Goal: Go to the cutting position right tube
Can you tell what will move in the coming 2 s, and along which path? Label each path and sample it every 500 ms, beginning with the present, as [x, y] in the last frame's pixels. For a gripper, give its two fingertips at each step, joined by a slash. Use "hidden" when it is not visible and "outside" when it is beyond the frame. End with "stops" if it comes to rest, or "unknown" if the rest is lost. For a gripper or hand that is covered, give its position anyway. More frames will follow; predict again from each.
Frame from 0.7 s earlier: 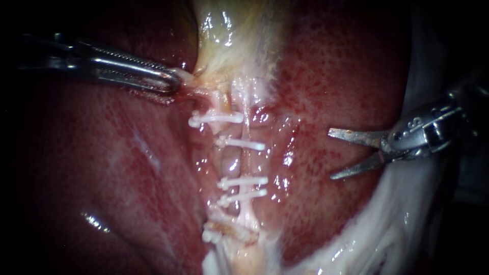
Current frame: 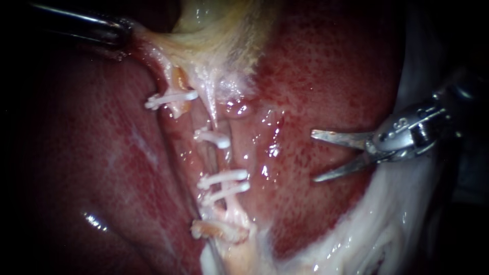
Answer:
right gripper: [312, 134]/[314, 180] [267, 141]/[262, 181] [228, 151]/[216, 183] [202, 159]/[208, 194] [169, 160]/[181, 193]

